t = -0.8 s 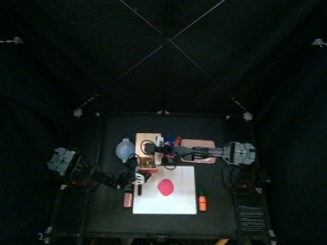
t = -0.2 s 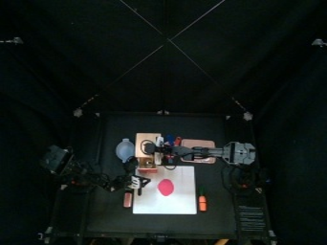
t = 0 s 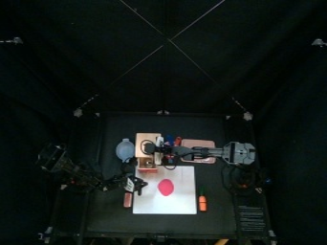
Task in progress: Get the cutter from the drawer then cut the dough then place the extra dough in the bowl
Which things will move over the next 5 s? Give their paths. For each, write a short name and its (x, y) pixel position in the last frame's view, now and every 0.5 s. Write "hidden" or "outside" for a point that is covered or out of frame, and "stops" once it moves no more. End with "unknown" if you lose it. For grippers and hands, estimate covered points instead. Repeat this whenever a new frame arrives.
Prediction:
robot's left gripper: (143, 179) (137, 176) (131, 168) stops
robot's right gripper: (153, 151) (152, 151) (152, 156) (151, 160) (150, 161) (150, 163) (150, 162) (149, 161) (147, 161) (148, 160) (165, 165)

